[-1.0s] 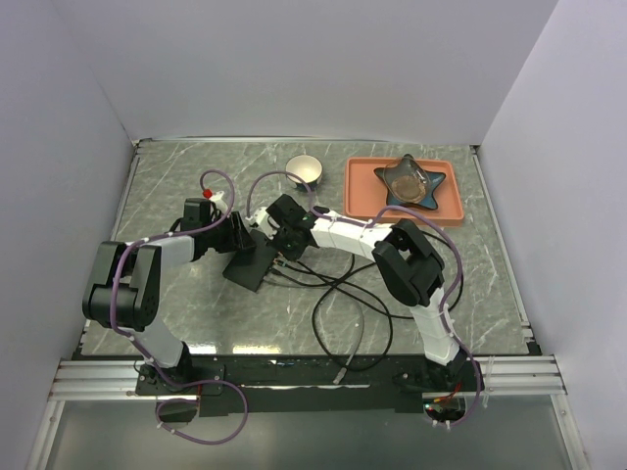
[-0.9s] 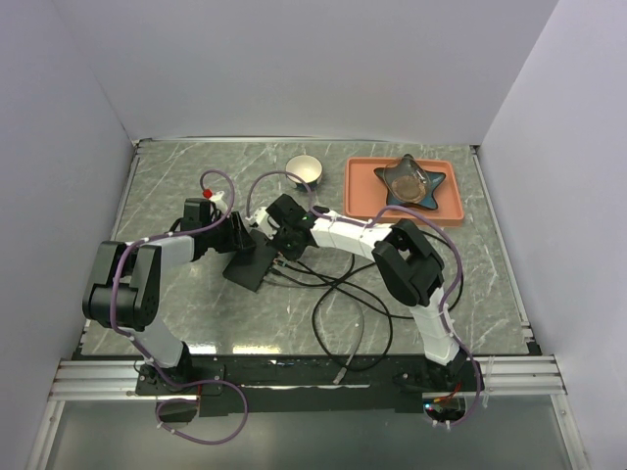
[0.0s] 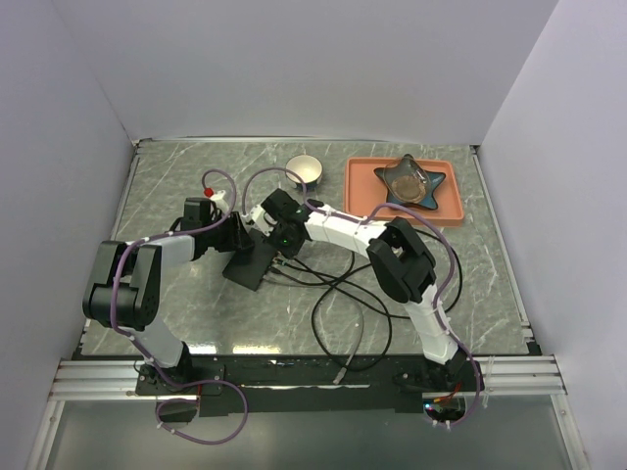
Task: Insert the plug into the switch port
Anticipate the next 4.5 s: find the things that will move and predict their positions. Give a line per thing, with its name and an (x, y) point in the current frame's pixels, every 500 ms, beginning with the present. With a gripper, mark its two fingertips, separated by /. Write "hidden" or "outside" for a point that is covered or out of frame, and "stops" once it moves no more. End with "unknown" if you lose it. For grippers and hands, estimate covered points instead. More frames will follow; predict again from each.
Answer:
robot's left gripper: (245, 244)/(255, 243) (246, 243)/(256, 242) (246, 242)/(256, 241) (244, 242)/(261, 241) (226, 238)/(249, 231) (208, 217)/(235, 208) (211, 250)/(232, 239) (211, 253)/(231, 242) (210, 254)/(231, 243) (208, 246)/(231, 237)
robot's right gripper: (285, 256)/(285, 256) (284, 255)/(284, 255) (284, 255)/(284, 255) (285, 255)/(285, 255) (277, 256)/(280, 251) (270, 237)/(289, 215) (303, 268)/(327, 243) (317, 273)/(340, 249) (316, 274)/(340, 250) (322, 262)/(348, 239)

